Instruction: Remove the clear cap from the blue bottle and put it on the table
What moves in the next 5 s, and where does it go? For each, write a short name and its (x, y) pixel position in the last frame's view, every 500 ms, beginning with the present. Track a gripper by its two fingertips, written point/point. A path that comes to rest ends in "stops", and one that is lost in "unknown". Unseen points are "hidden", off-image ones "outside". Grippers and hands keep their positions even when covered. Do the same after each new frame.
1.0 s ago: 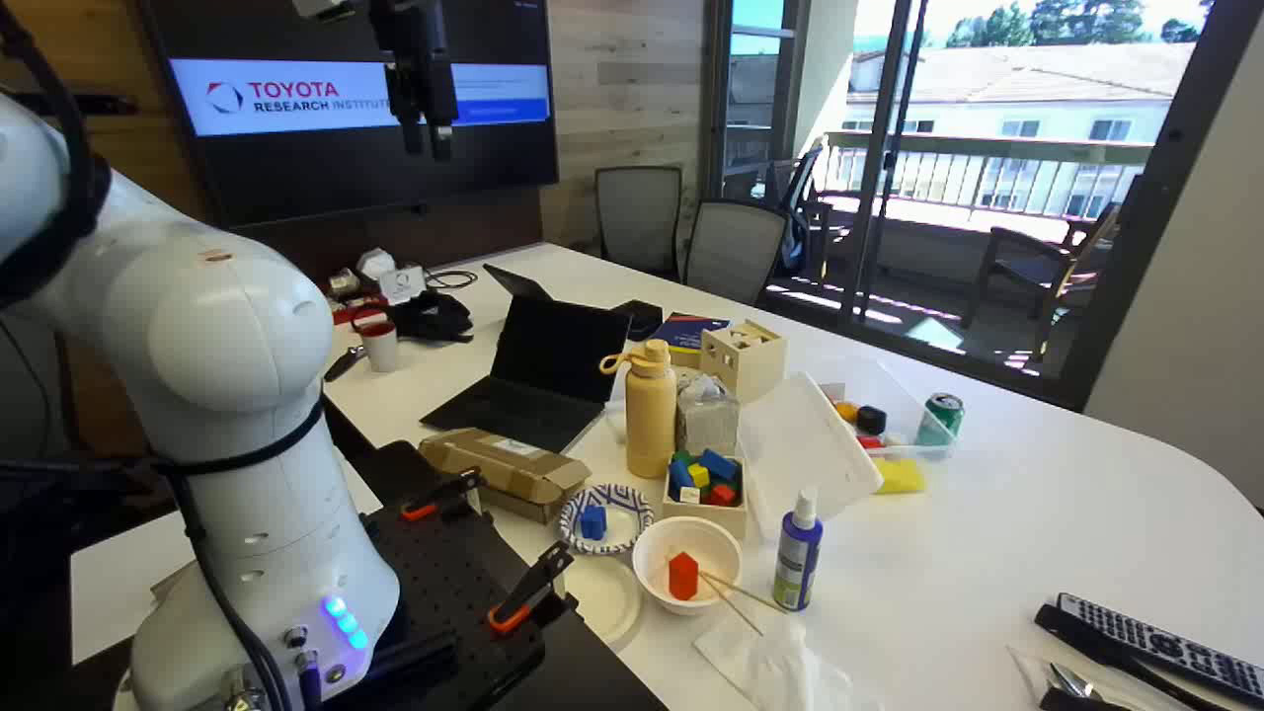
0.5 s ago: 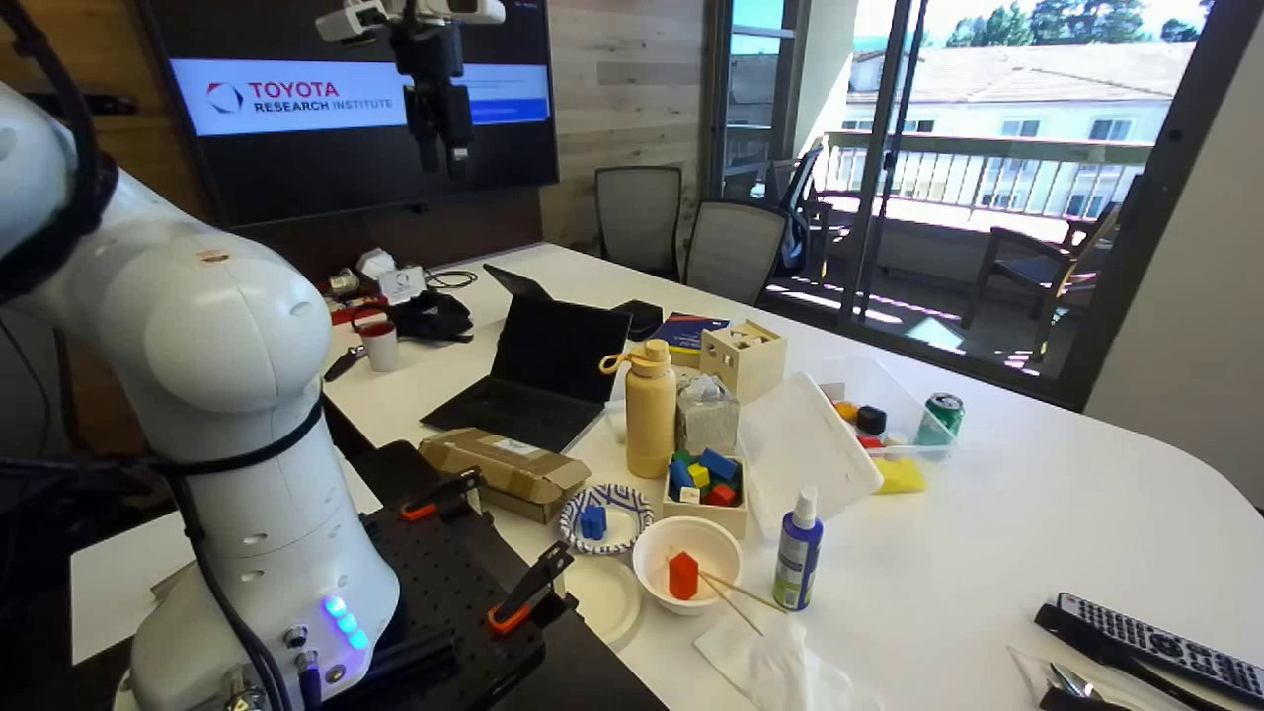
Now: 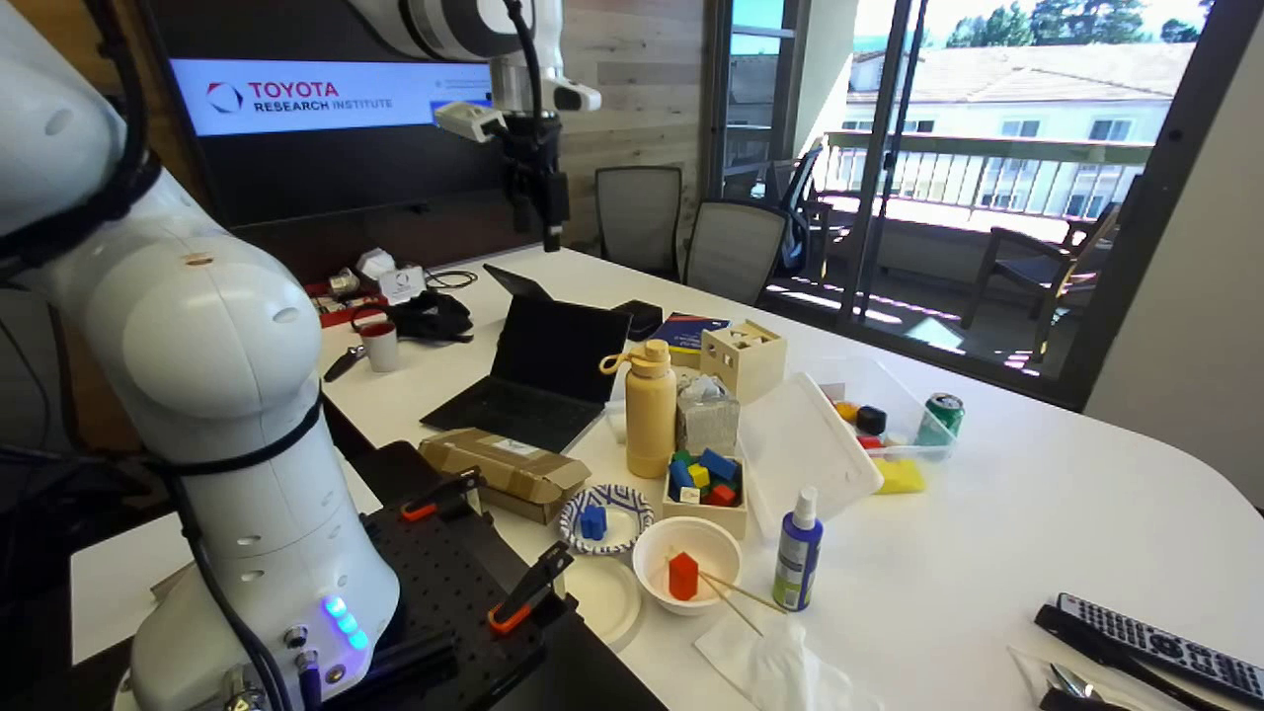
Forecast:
clear bottle cap: (806, 506) (806, 506) (806, 506) (806, 506) (806, 506) (806, 506) (806, 506) (806, 505) (817, 498) (830, 479) (835, 524)
gripper: (554, 250)/(526, 233) (637, 313)/(609, 289) (703, 364)/(677, 334) (758, 422)/(734, 384) (786, 475)/(770, 429) (801, 509)/(791, 459) (814, 521)/(802, 472) (810, 514)/(805, 493) (821, 513)/(818, 499) (833, 480)/(830, 466) (861, 484)/(861, 469)

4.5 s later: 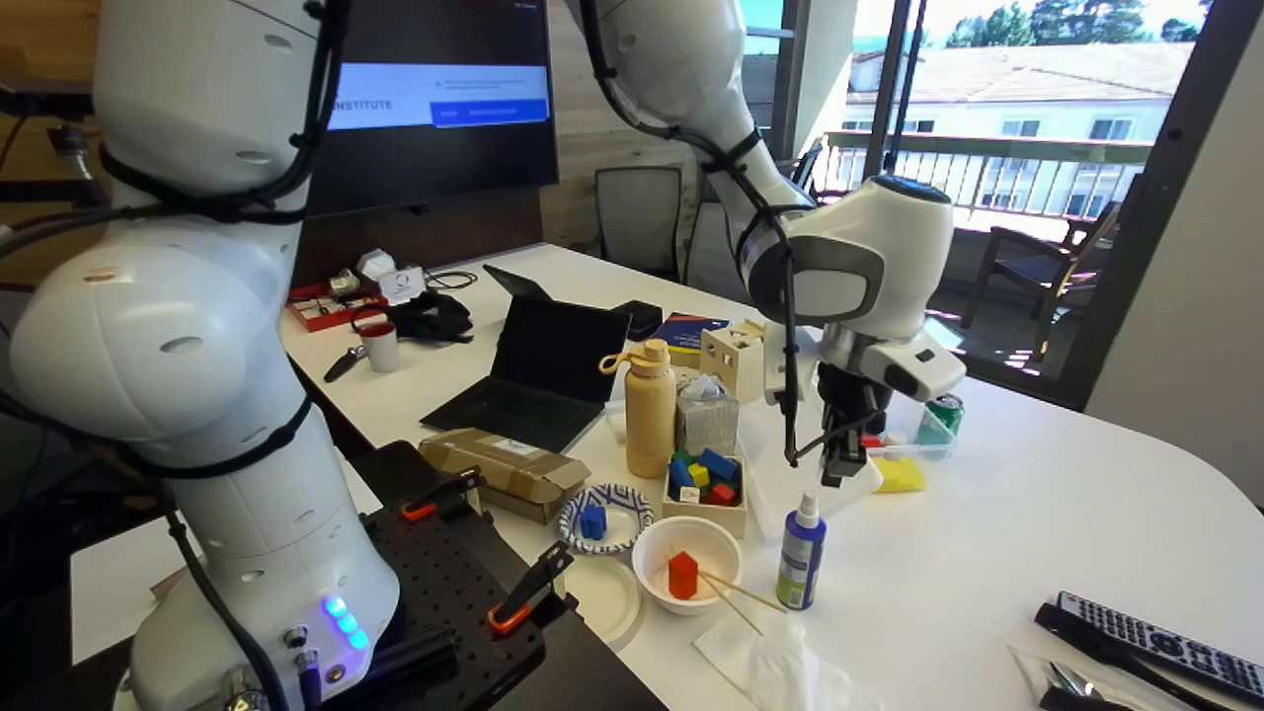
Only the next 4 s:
clear bottle cap: (829, 476) (835, 521) (841, 567) (860, 606) (871, 620) stops
gripper: (832, 483)/(830, 469) (859, 479)/(859, 464) (842, 574)/(846, 558) (859, 620)/(864, 605) (874, 630)/(880, 617) (878, 636)/(893, 599) (892, 603)/(906, 555) (851, 518)/(862, 475) (765, 477)/(780, 439)

